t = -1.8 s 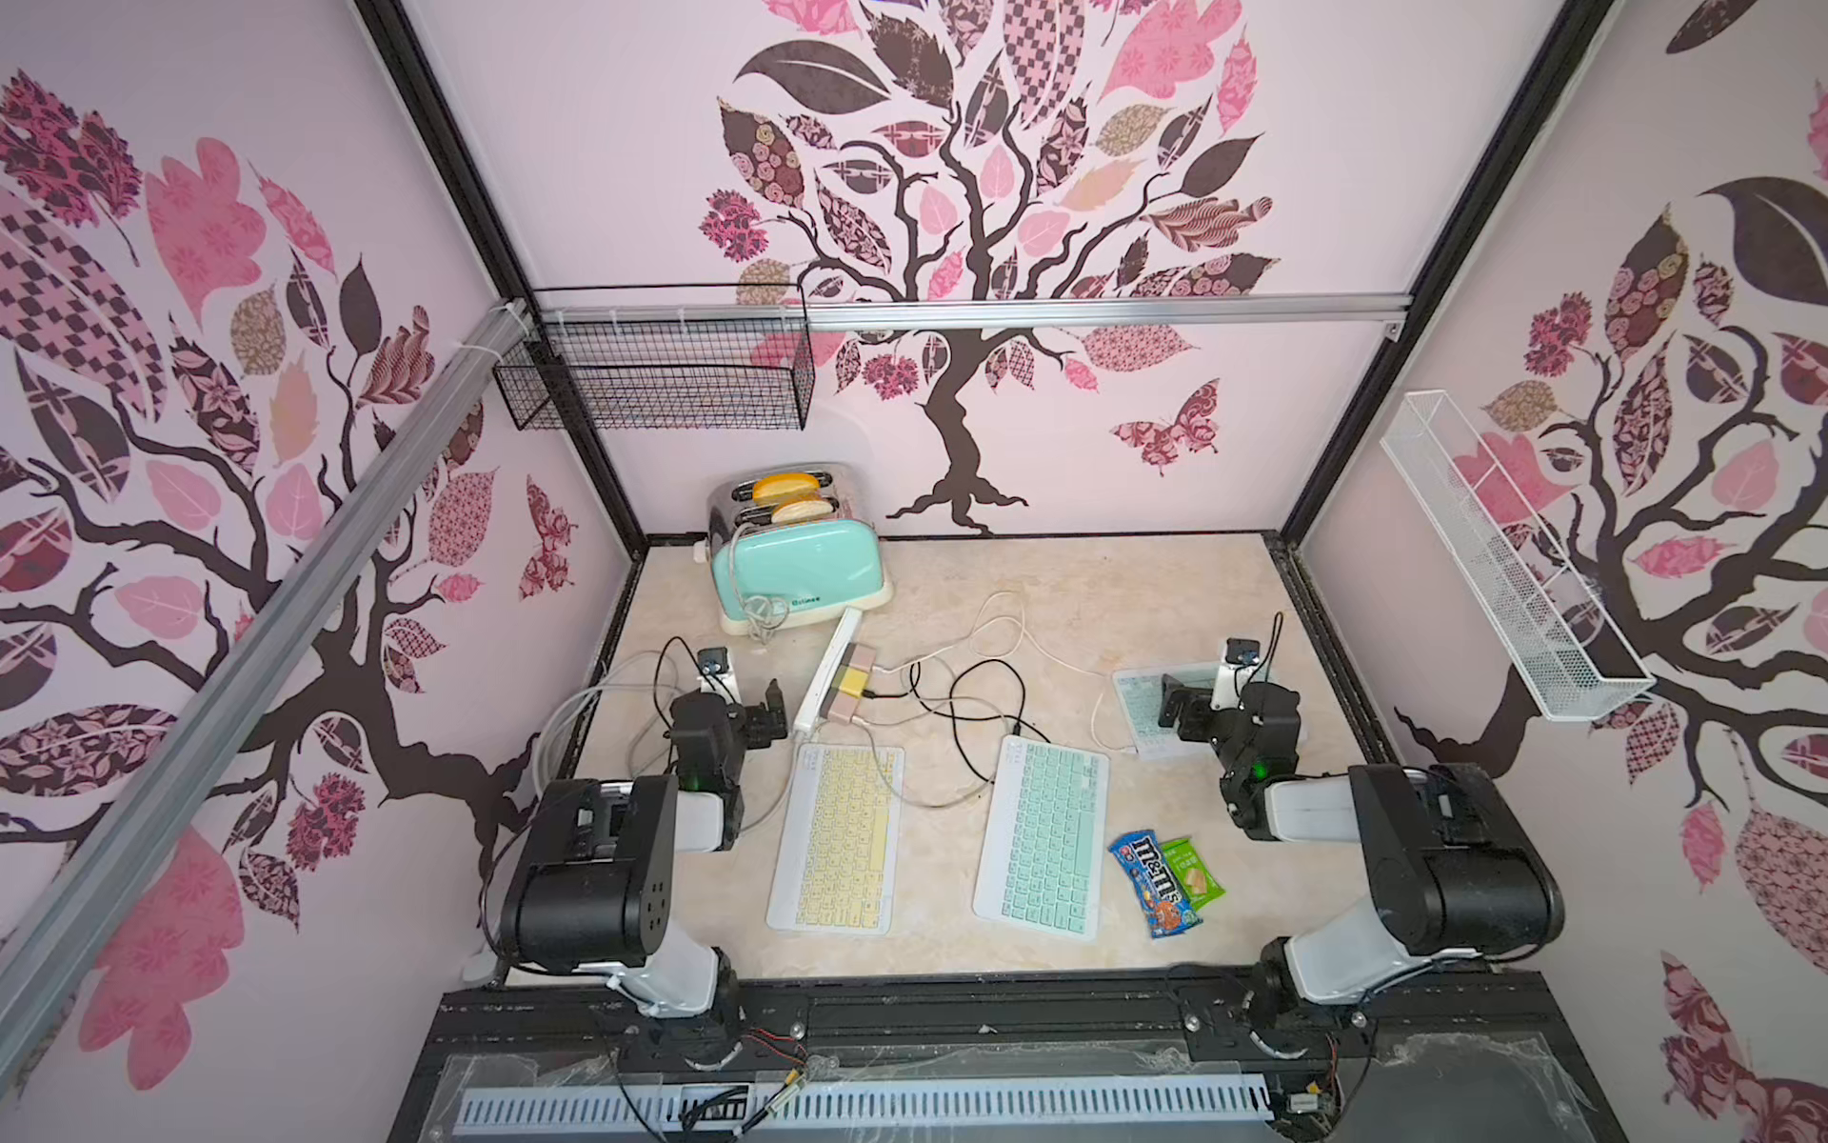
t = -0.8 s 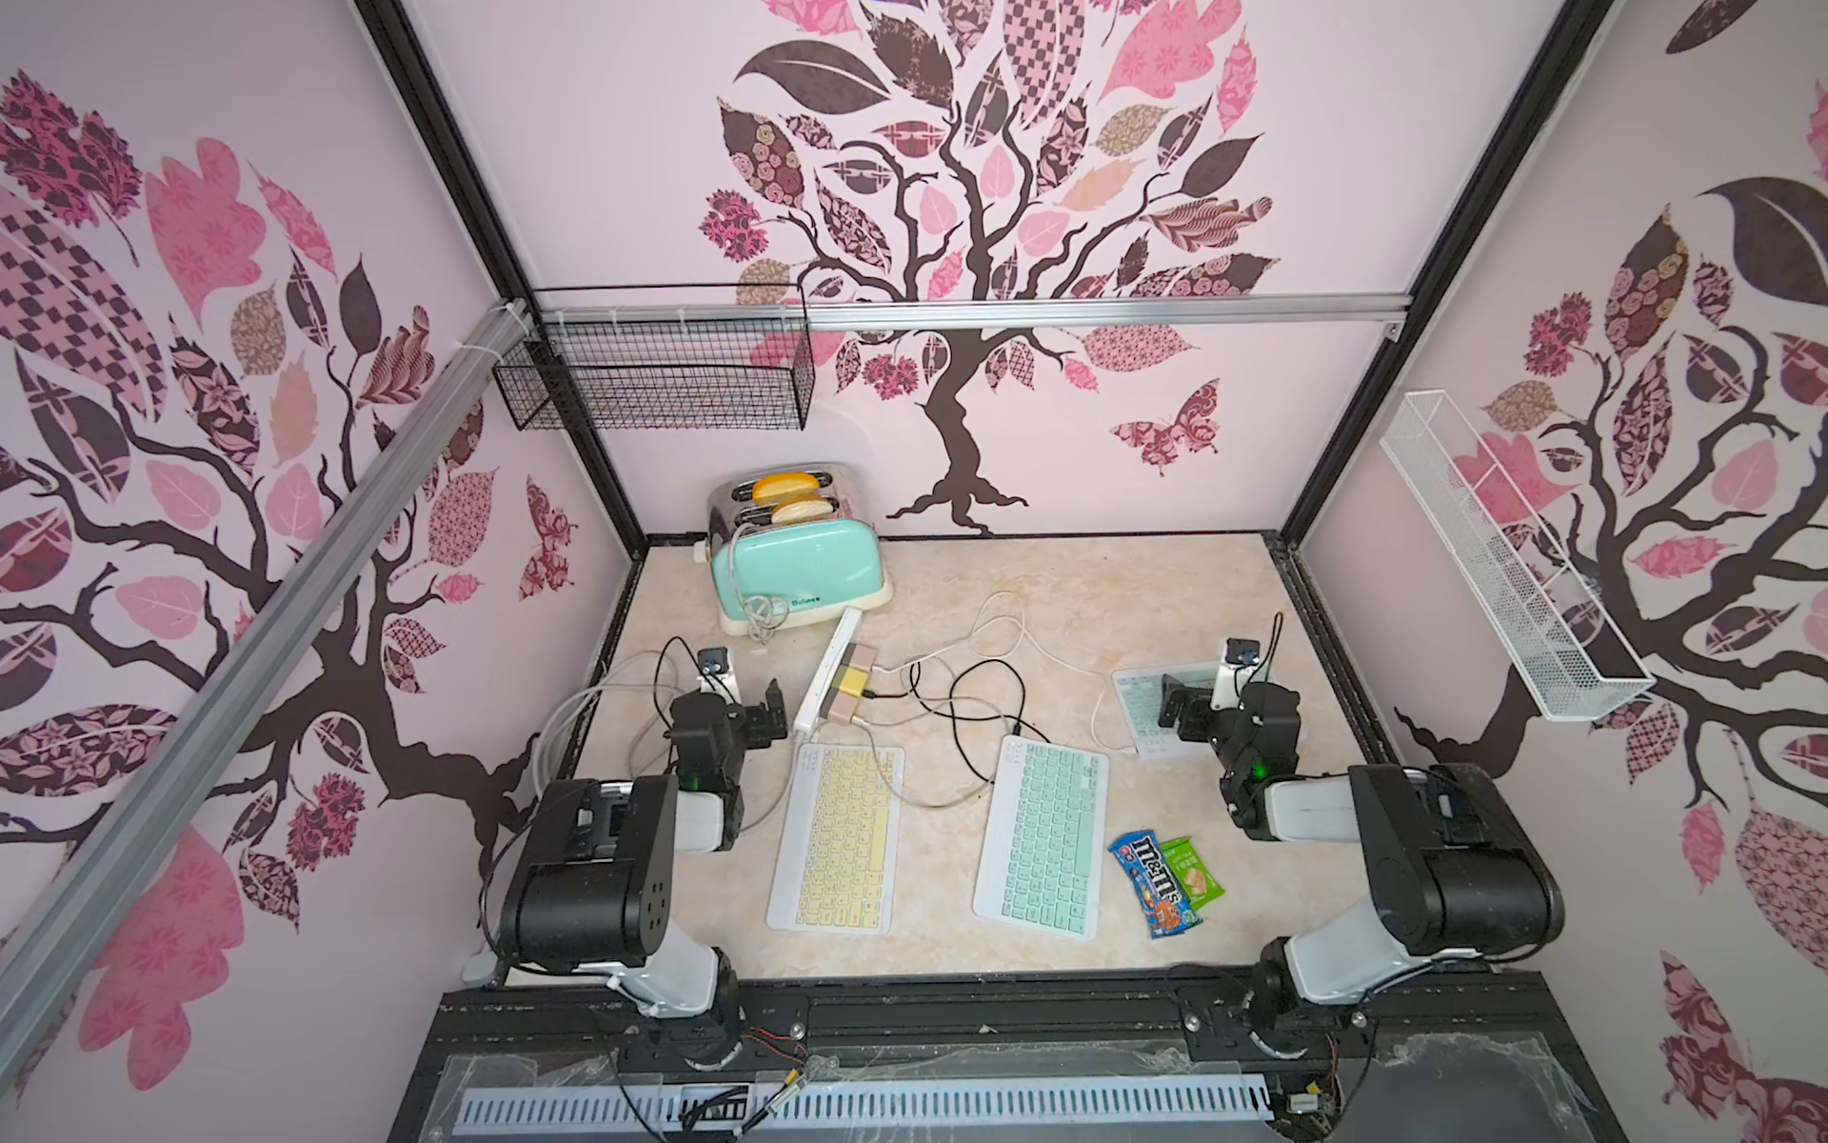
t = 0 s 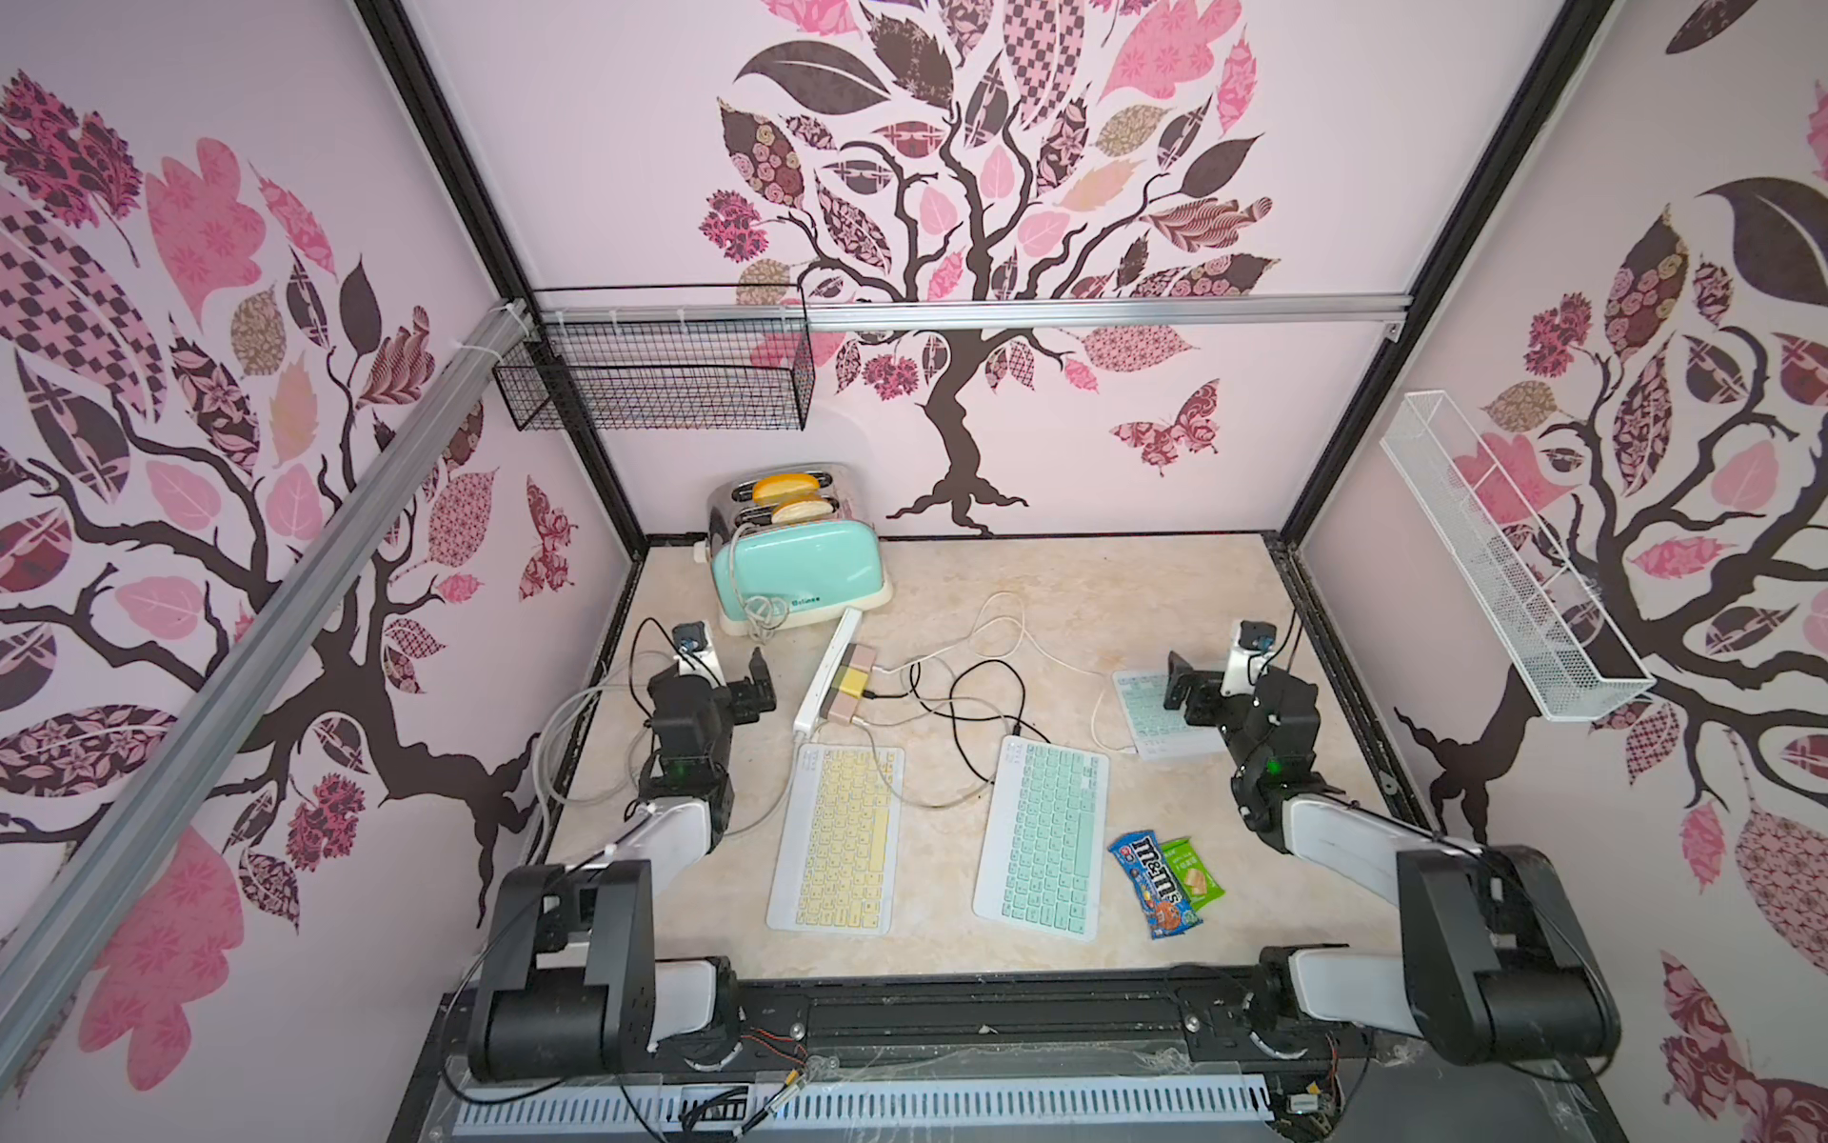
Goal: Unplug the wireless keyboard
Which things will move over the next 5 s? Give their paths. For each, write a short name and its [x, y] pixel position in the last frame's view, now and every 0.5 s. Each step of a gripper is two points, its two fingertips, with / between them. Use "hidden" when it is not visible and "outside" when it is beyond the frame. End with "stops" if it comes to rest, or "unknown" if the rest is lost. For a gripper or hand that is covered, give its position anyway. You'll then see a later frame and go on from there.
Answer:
white power strip: [826, 672] [826, 672] [826, 672] [826, 672] [826, 672] [827, 672] [830, 668] [834, 660] [846, 660] [864, 669] [872, 671]
yellow charger: [854, 680] [854, 680] [854, 680] [854, 680] [854, 680] [854, 680] [856, 677] [857, 664] [866, 654] [884, 657] [892, 655]
pink charger: [843, 706] [843, 706] [843, 706] [843, 706] [843, 706] [843, 706] [846, 701] [848, 697] hidden [896, 683] [906, 680]
robot's left gripper: [690, 662]/[760, 652] [686, 699]/[736, 661] [711, 679]/[768, 650] [746, 675]/[802, 672] [781, 698]/[828, 704] [791, 719]/[823, 728] [797, 721]/[813, 725] [824, 714]/[841, 714] [844, 714]/[860, 707] [878, 726]/[893, 716] [893, 721]/[906, 710]
robot's right gripper: [1170, 656]/[1239, 660] [1142, 667]/[1192, 694] [1104, 690]/[1152, 709] [1097, 693]/[1145, 711] [1095, 697]/[1143, 715] [1095, 700]/[1143, 718] [1094, 692]/[1141, 711] [1047, 701]/[1085, 722] [924, 749]/[951, 758] [894, 755]/[914, 762] [883, 747]/[890, 749]

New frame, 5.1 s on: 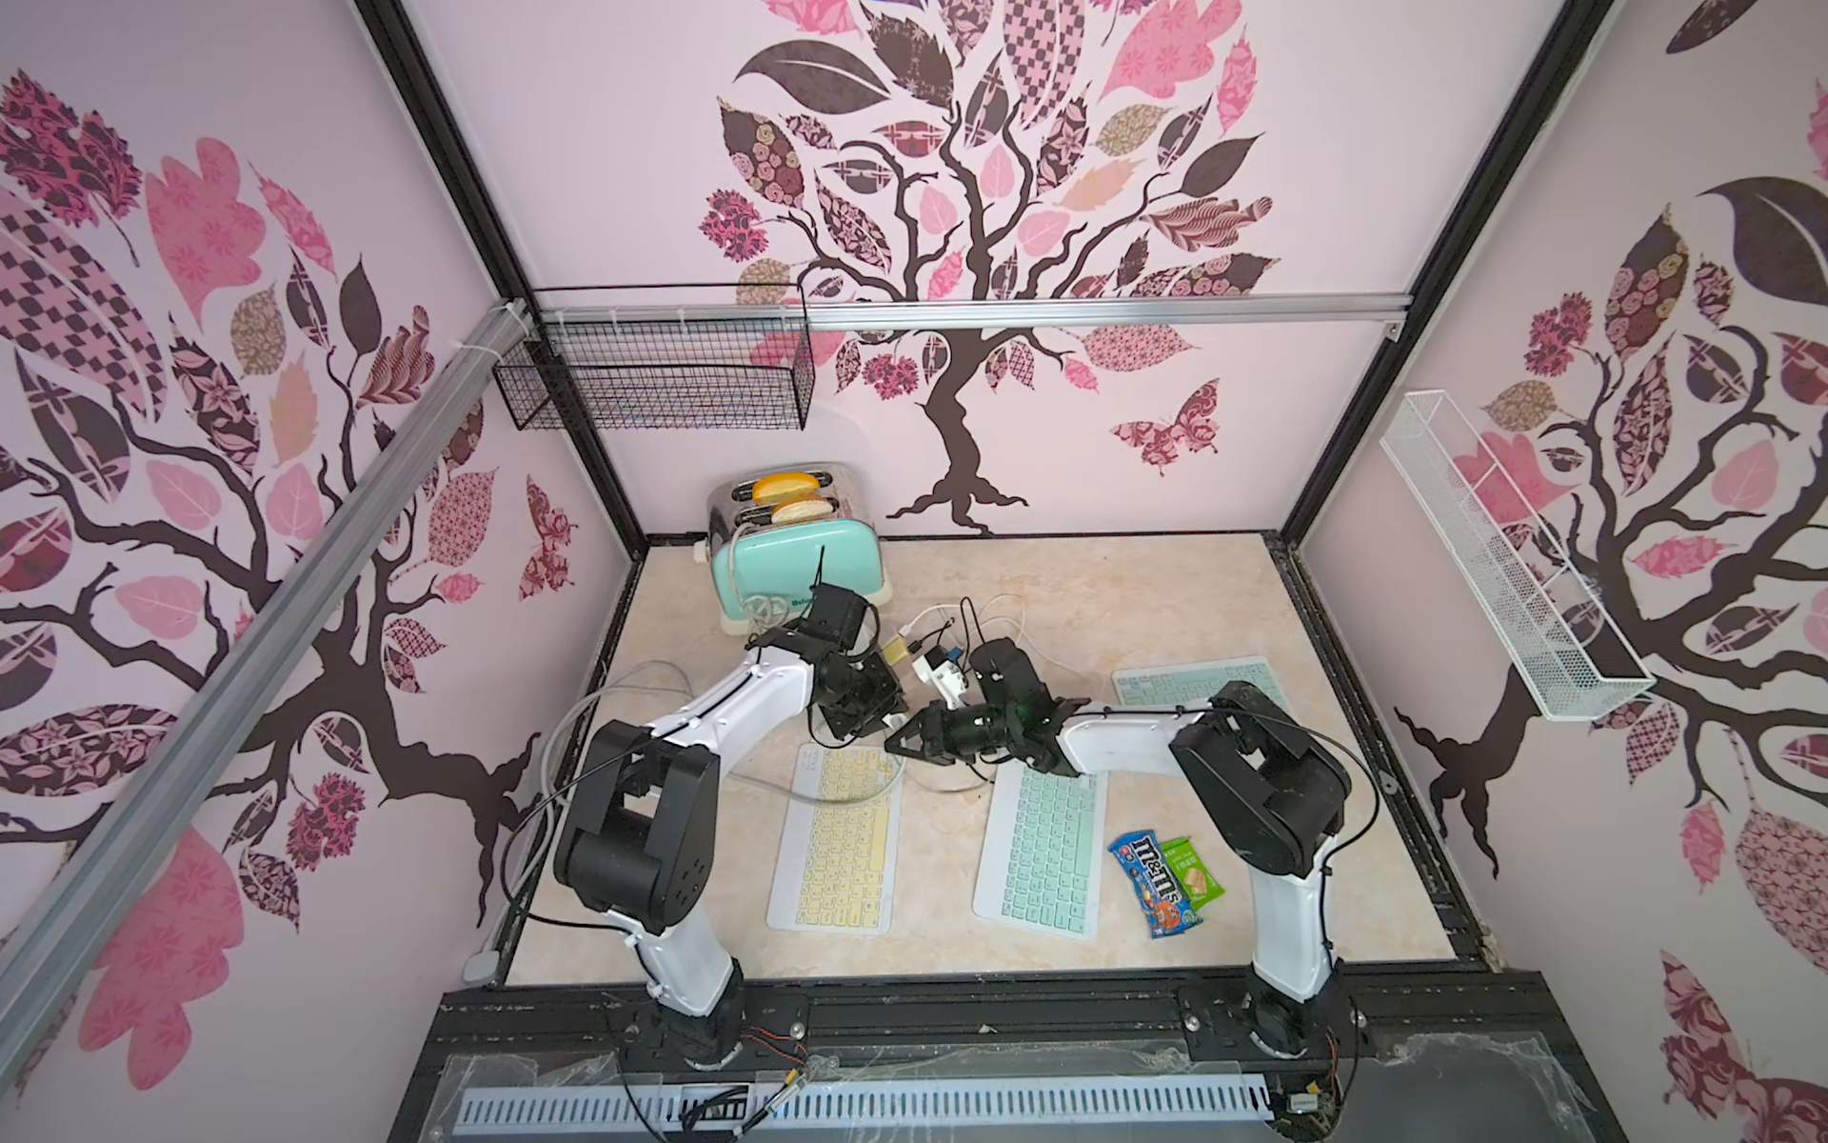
white power strip: [874, 672] [878, 673] [876, 672] [875, 671] [877, 668] [877, 658] [881, 620] [888, 596] stops
yellow charger: [894, 654] [899, 656] [899, 657] [897, 657] [900, 657] [904, 648] [911, 618] stops
pink charger: [908, 680] [912, 682] [910, 683] [906, 683] [908, 682] [909, 674] [912, 648] stops
pink charger with white cable: [885, 634] [891, 638] [893, 640] [892, 640] [897, 640] [899, 630] [909, 595] [923, 576] stops
robot's left gripper: [893, 721]/[906, 710] [874, 721]/[910, 692] [869, 702]/[889, 664] [874, 697]/[882, 662] [880, 685]/[884, 662] [877, 680]/[882, 658] [882, 632]/[889, 612] stops
robot's right gripper: [885, 747]/[888, 748] [883, 745]/[885, 746] [873, 728]/[875, 730] [875, 736]/[877, 738] [875, 742]/[877, 744] [867, 729]/[894, 755] [938, 676]/[962, 705] [950, 633]/[958, 667] [921, 634]/[927, 664] [911, 627]/[912, 651] [904, 631]/[904, 642]

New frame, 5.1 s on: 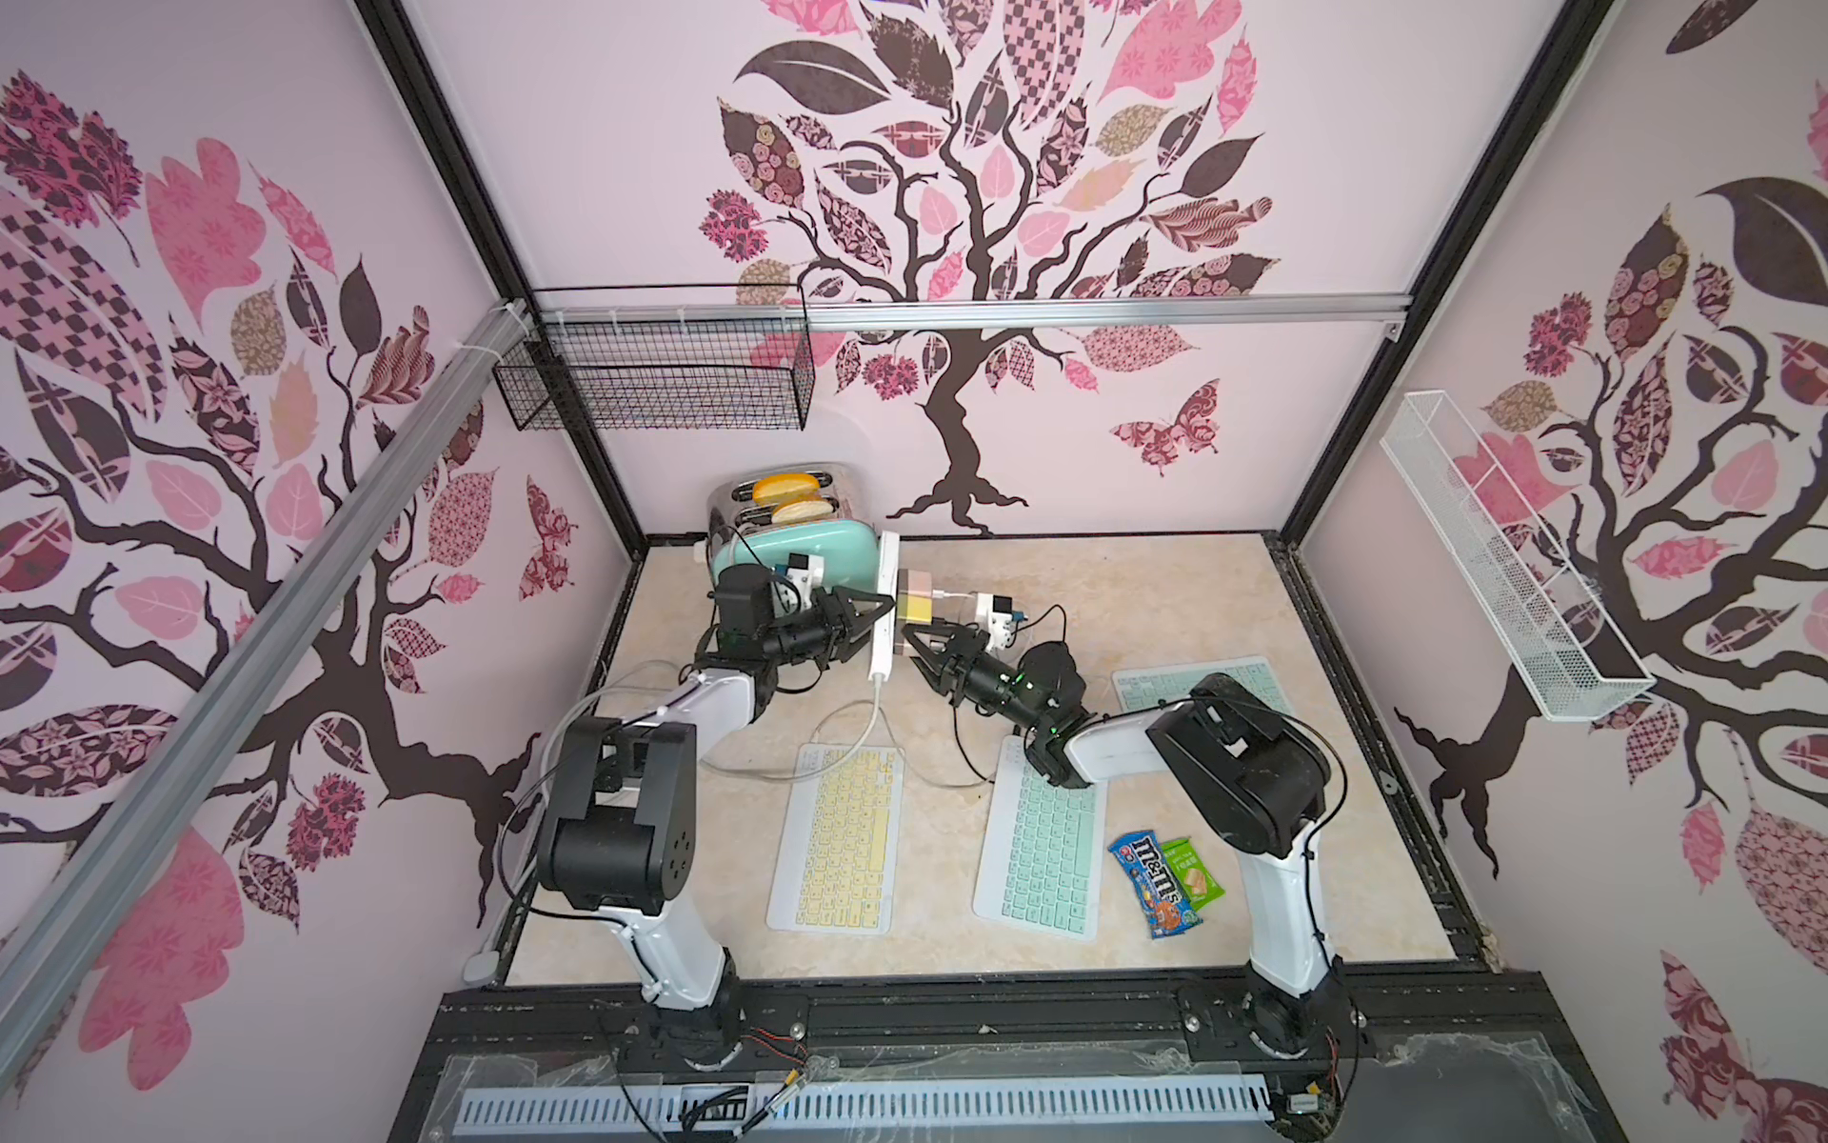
yellow charger: [917, 606] [914, 609] [920, 603] [919, 608] [917, 605] [920, 599] [922, 594] [912, 585] [912, 587] [923, 598] [935, 648]
pink charger: [914, 637] [914, 640] [917, 634] [920, 640] [920, 636] [924, 631] [929, 627] [941, 624] [952, 634] [958, 653] [957, 678]
pink charger with white cable: [920, 580] [917, 583] [920, 574] [921, 582] [915, 576] [917, 570] [915, 565] [904, 556] [907, 559] [925, 572] [940, 622]
robot's left gripper: [887, 619]/[893, 602] [884, 619]/[889, 602] [885, 614]/[890, 596] [884, 619]/[891, 601] [882, 616]/[888, 598] [884, 613]/[888, 594] [884, 606]/[889, 588] [887, 605]/[892, 587] [845, 577]/[849, 559] [878, 589]/[891, 578] [901, 655]/[917, 646]
robot's right gripper: [903, 630]/[902, 641] [903, 632]/[901, 642] [910, 624]/[907, 634] [914, 628]/[911, 638] [915, 626]/[912, 636] [920, 622]/[915, 632] [921, 616]/[918, 627] [930, 614]/[926, 625] [977, 618]/[976, 631] [961, 644]/[963, 654] [958, 672]/[962, 682]

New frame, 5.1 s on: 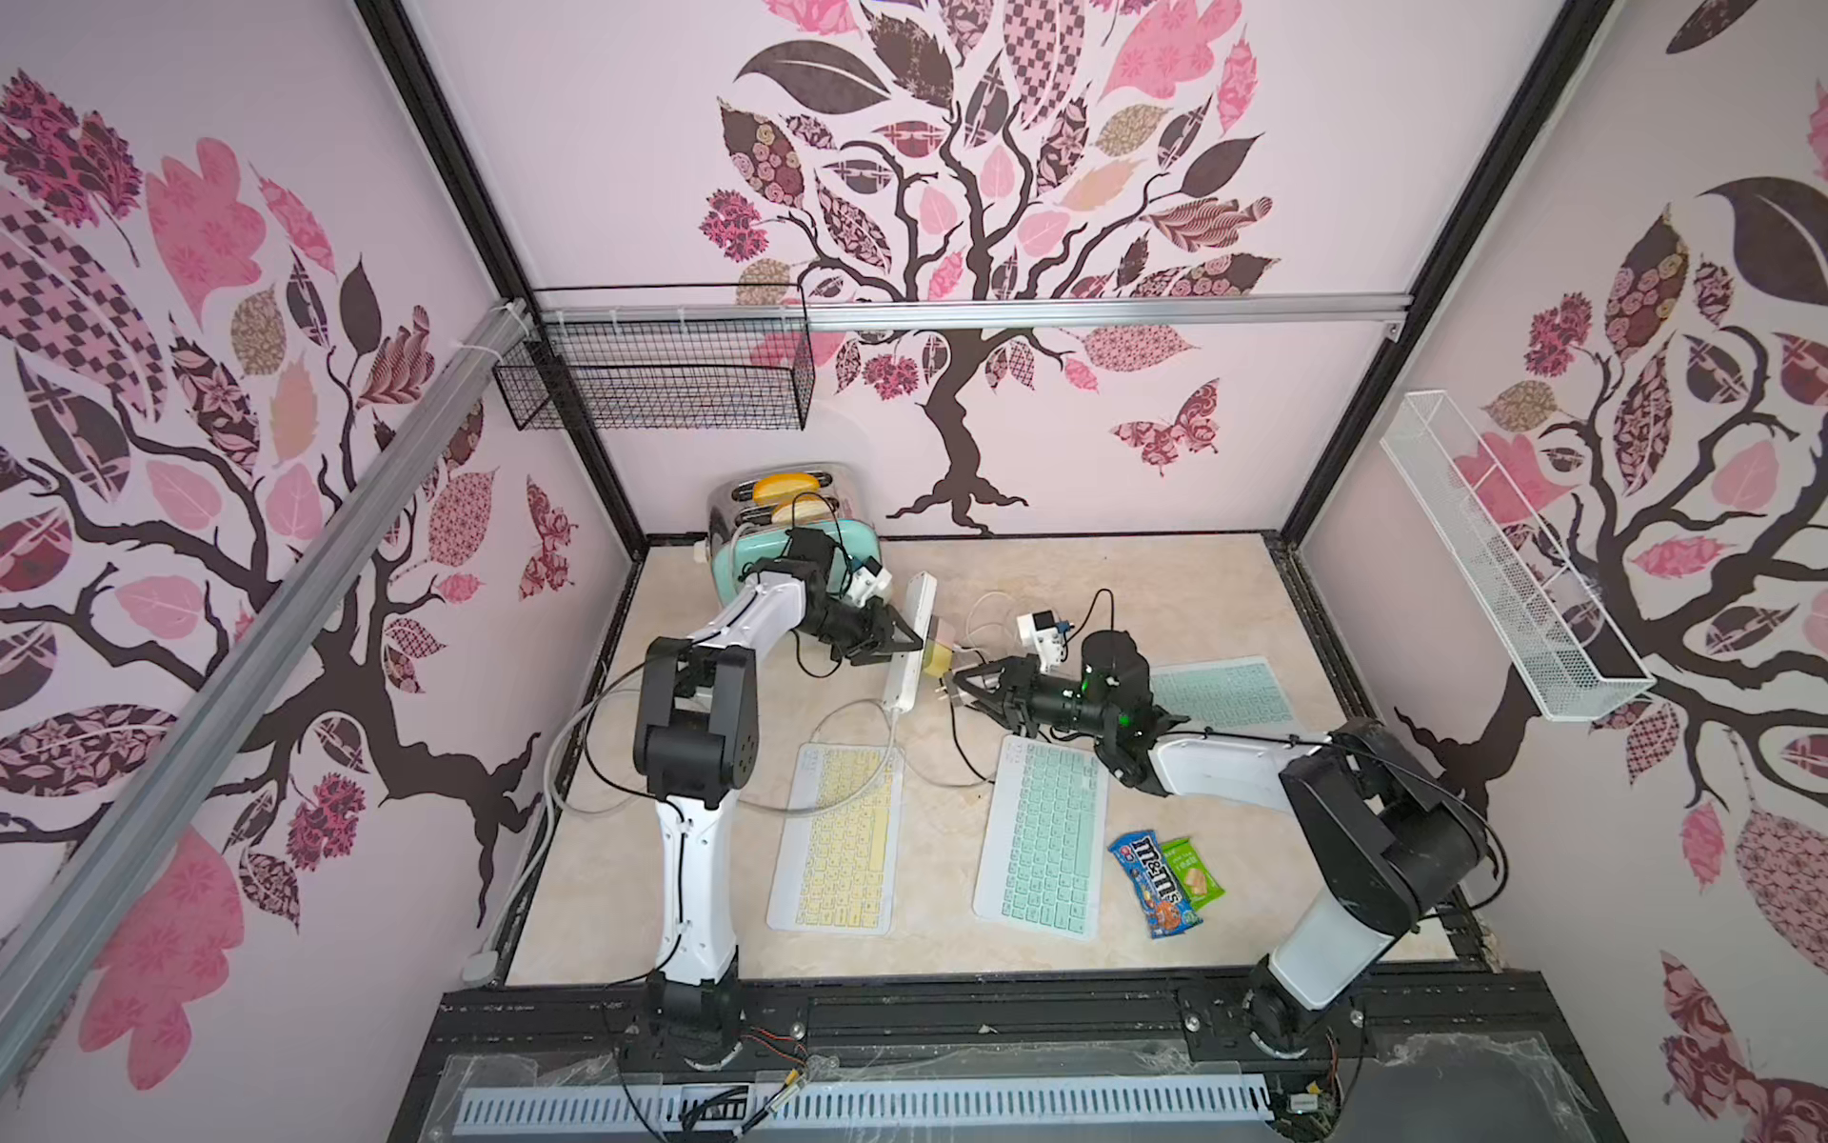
white power strip: [911, 643] [911, 646] [911, 654] [913, 654] [913, 653] [908, 646] [893, 621] stops
yellow charger: [937, 660] [934, 663] [934, 669] [936, 667] [937, 666] [933, 661] [916, 641] [913, 630] stops
pink charger: [957, 683] [954, 694] [960, 694] [968, 700] [971, 708] [969, 713] [958, 713] [951, 745] [949, 806] [941, 849] [936, 849]
robot's left gripper: [900, 653]/[917, 644] [896, 655]/[916, 646] [858, 652]/[897, 646] [871, 707]/[924, 729] [882, 686]/[910, 699] [877, 678]/[891, 685] [862, 642]/[874, 650] [858, 631]/[877, 642] [854, 613]/[886, 625] [834, 698]/[868, 698] [825, 712]/[861, 708]
robot's right gripper: [956, 677]/[961, 687] [954, 695]/[959, 705] [958, 693]/[963, 703] [968, 705]/[974, 714] [971, 703]/[977, 712] [971, 706]/[978, 715] [957, 705]/[964, 714] [943, 732]/[951, 739] [945, 807]/[956, 810] [935, 852]/[948, 854] [925, 839]/[946, 842]

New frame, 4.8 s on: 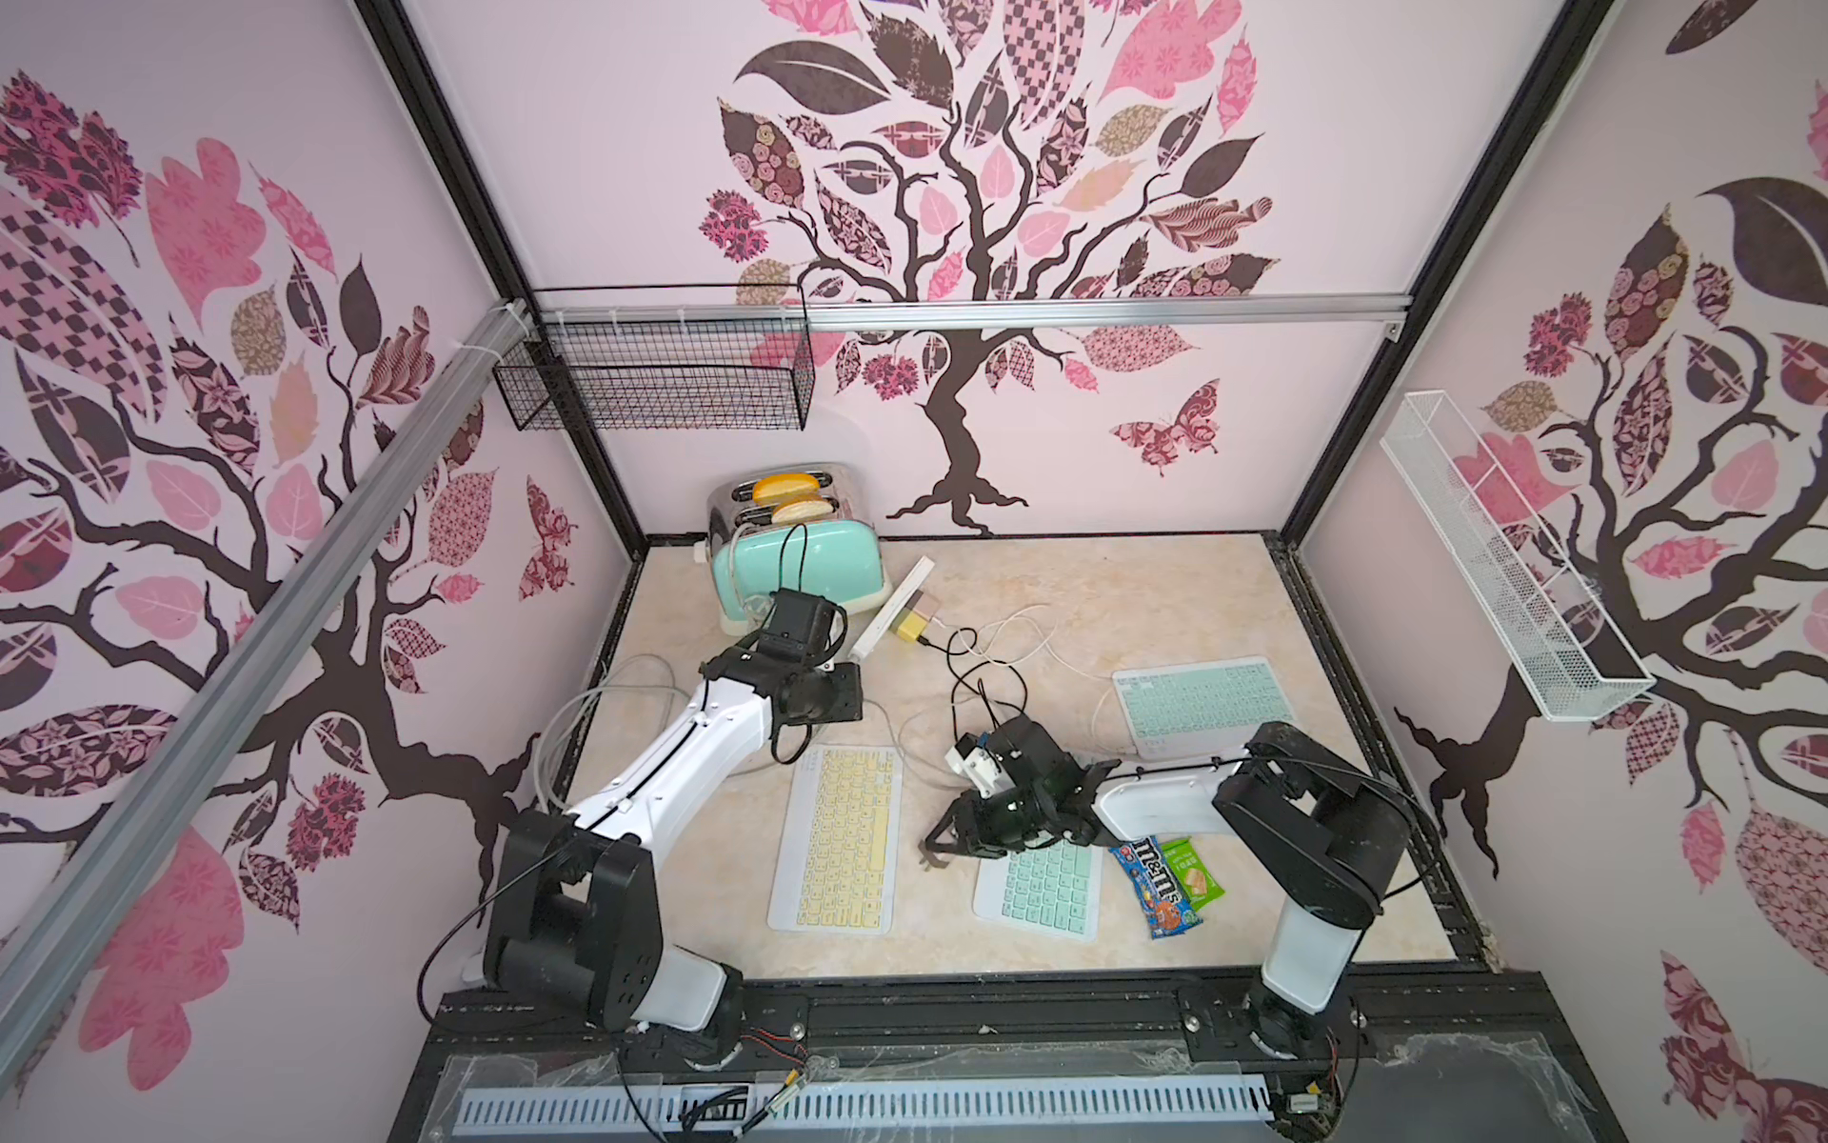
pink charger: [934, 854] [941, 840] [954, 837] [960, 834] hidden hidden hidden hidden hidden hidden [946, 803]
robot's left gripper: [825, 700]/[861, 697] [826, 717]/[861, 712] [843, 752]/[880, 751] [898, 788]/[937, 796] [938, 832]/[978, 857] [944, 830]/[969, 845] [944, 797]/[969, 815] [911, 779]/[933, 802] [908, 789]/[928, 812] [915, 787]/[936, 807] [940, 800]/[957, 820]
robot's right gripper: [928, 846]/[941, 848] [918, 826]/[957, 829] [936, 825]/[991, 826] [980, 786]/[1037, 790] [1033, 800]/[1095, 794] [1039, 814]/[1100, 808] [1020, 791]/[1071, 797] [975, 757]/[999, 780] [951, 774]/[968, 788] [960, 785]/[970, 787] [958, 778]/[959, 775]

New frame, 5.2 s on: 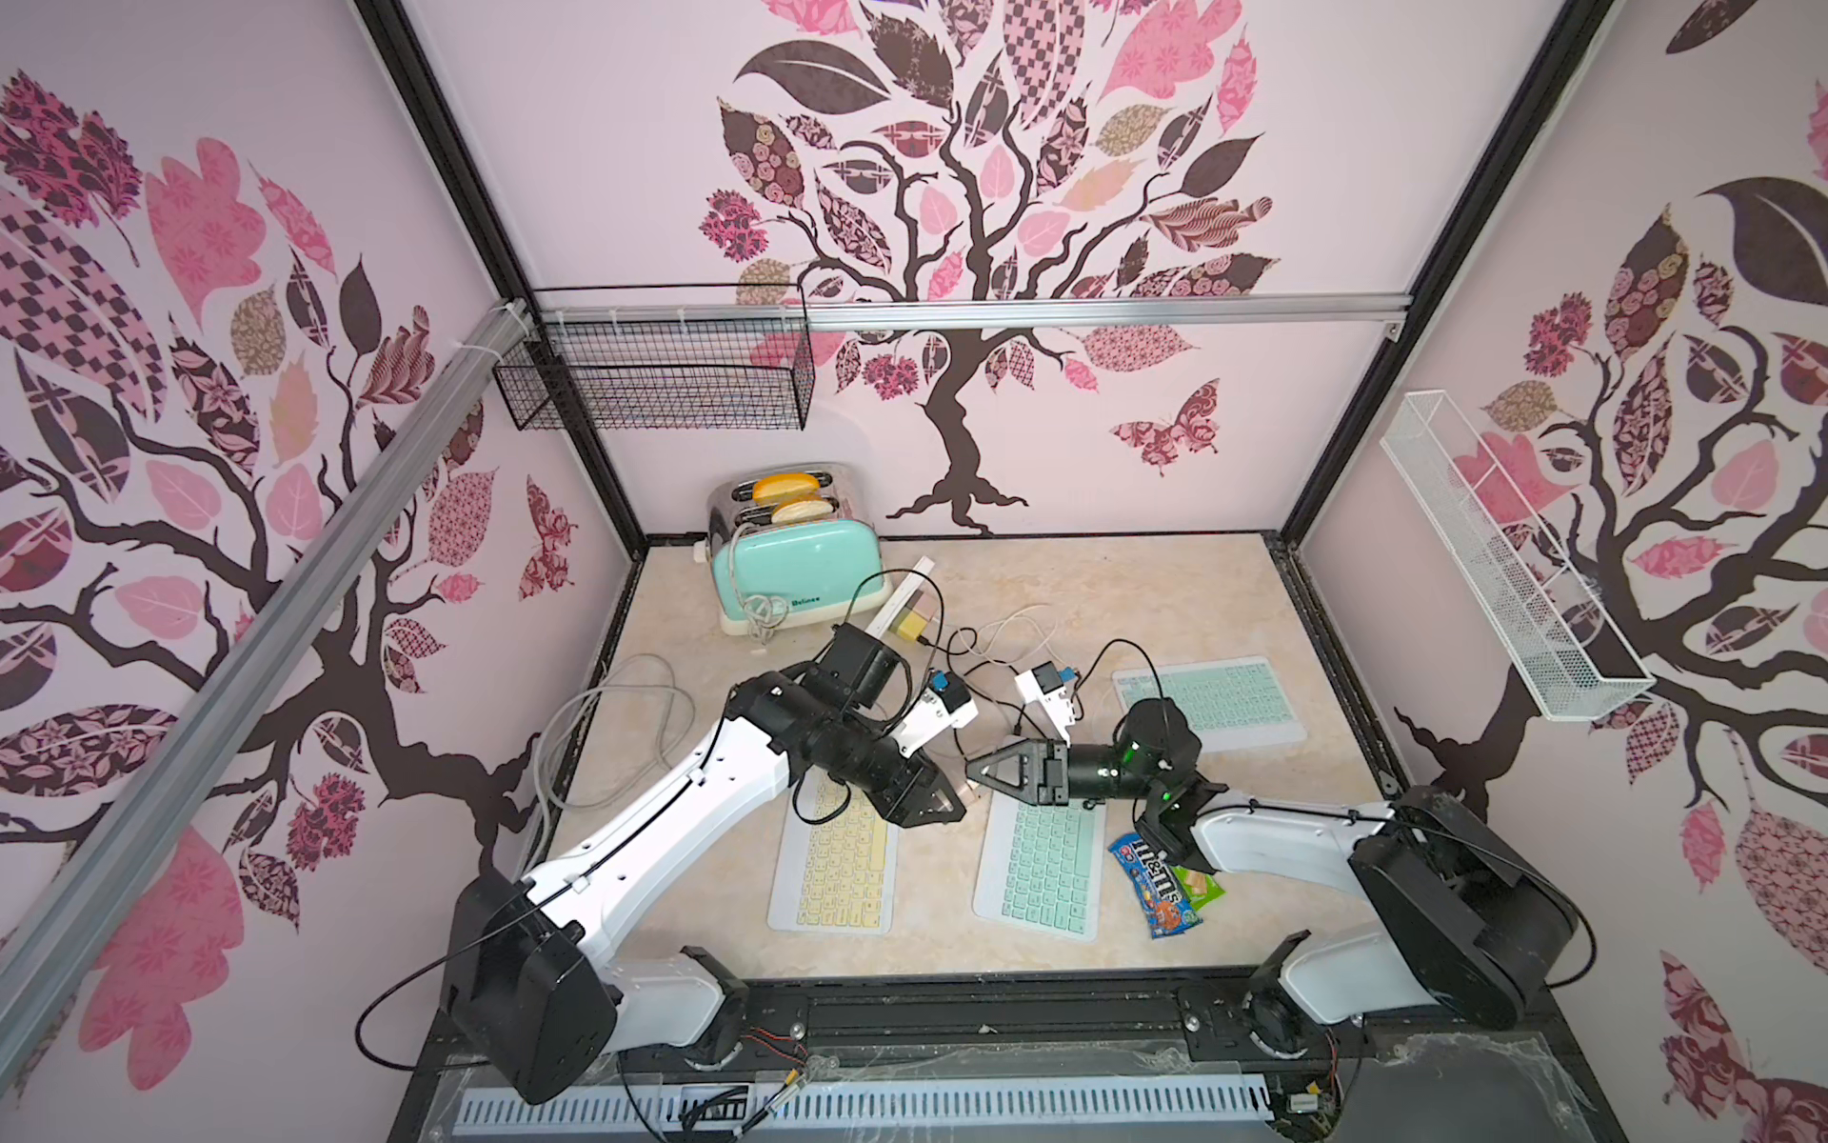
robot's left gripper: [943, 796]/[960, 815] [946, 790]/[962, 807] [949, 784]/[965, 800] [933, 758]/[968, 786] [930, 750]/[966, 792] [931, 758]/[958, 792] [940, 777]/[957, 799] [942, 779]/[953, 794] [938, 777]/[950, 792] [937, 770]/[950, 783] [934, 758]/[948, 771]
robot's right gripper: [968, 770]/[967, 769] [972, 763]/[969, 762] [968, 761]/[968, 761] [972, 747]/[973, 748] [967, 752]/[967, 754] [959, 762]/[960, 763] [957, 760]/[958, 762] [952, 753]/[957, 763] [953, 756]/[955, 759] [953, 745]/[954, 747] [953, 734]/[954, 736]

